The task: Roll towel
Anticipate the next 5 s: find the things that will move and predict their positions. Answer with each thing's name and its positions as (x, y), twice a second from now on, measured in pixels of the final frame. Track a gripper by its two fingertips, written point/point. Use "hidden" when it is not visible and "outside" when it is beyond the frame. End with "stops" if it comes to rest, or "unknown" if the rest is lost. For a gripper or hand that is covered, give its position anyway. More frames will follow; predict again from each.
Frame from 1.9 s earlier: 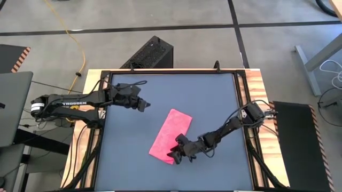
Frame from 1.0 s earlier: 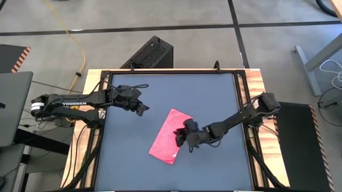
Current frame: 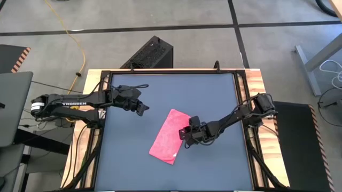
robot's left gripper: (150, 107)/(150, 107) (150, 107)/(150, 107) (150, 107)/(150, 107) (150, 108)/(150, 108) (150, 108)/(150, 108) (150, 108)/(150, 108) (150, 109)/(150, 109) (150, 109)/(150, 109) (142, 136)/(142, 136) (144, 162)/(144, 162) (148, 163)/(148, 163)
robot's right gripper: (183, 129)/(186, 128) (183, 122)/(186, 121) (177, 115)/(180, 114) (181, 121)/(184, 120) (179, 116)/(182, 115) (170, 117)/(173, 116) (169, 116)/(171, 115) (172, 110)/(175, 109) (187, 139)/(189, 135) (183, 156)/(184, 152) (175, 144)/(176, 140)

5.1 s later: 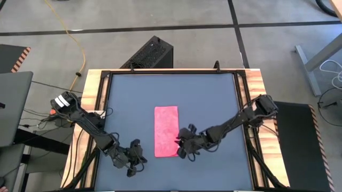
robot's left gripper: (148, 162)/(148, 162) (148, 162)/(148, 162) (149, 160)/(149, 160) (149, 160)/(149, 160) (149, 160)/(149, 160) (149, 160)/(149, 160) (149, 159)/(149, 159) (148, 161)/(148, 162) (151, 156)/(149, 162) (153, 154)/(151, 158) (154, 152)/(152, 155)
robot's right gripper: (174, 142)/(176, 138) (174, 140)/(175, 138) (175, 143)/(175, 143) (176, 149)/(176, 149) (179, 154)/(179, 154) stops

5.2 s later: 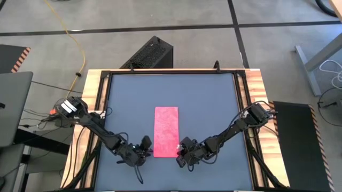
robot's right gripper: (177, 153)/(177, 152) (177, 152)/(177, 152) (177, 152)/(177, 152) (176, 153)/(177, 152) (175, 152)/(178, 148) (181, 155)/(181, 150) (182, 157)/(182, 153) (179, 159)/(179, 155) (177, 157)/(177, 153) (178, 160)/(178, 156) (178, 160)/(177, 156)

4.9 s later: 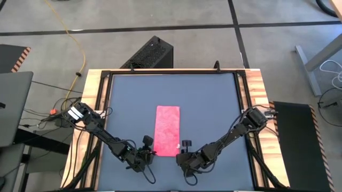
robot's right gripper: (178, 160)/(178, 155) (176, 157)/(176, 153) (177, 157)/(177, 153) (178, 158)/(178, 154) (179, 154)/(180, 151) (179, 151)/(180, 150) (180, 154)/(180, 154) (182, 159)/(182, 159) (181, 160)/(181, 160) stops

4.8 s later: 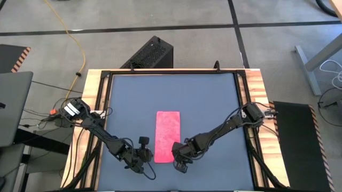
robot's left gripper: (154, 156)/(154, 156) (153, 159)/(153, 159) (154, 156)/(153, 161) (156, 159)/(154, 164) (155, 158)/(154, 162) (155, 159)/(154, 161) (156, 158)/(155, 160) (156, 159)/(155, 162) (155, 160)/(155, 160) (154, 162)/(154, 164) (157, 158)/(155, 163)

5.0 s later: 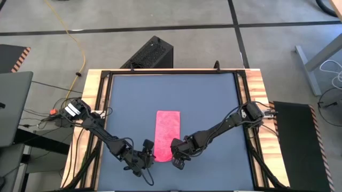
robot's left gripper: (157, 158)/(155, 163) (158, 158)/(155, 163) (158, 160)/(157, 163) (157, 162)/(157, 162) (156, 164)/(156, 164) (155, 167)/(155, 167) (156, 167)/(156, 167) (157, 166)/(157, 166) stops
robot's right gripper: (177, 157)/(177, 157) (177, 157)/(177, 157) (177, 157)/(178, 157) (178, 158)/(178, 158) (180, 162)/(180, 161) (180, 163)/(180, 163) (178, 157)/(178, 157) stops

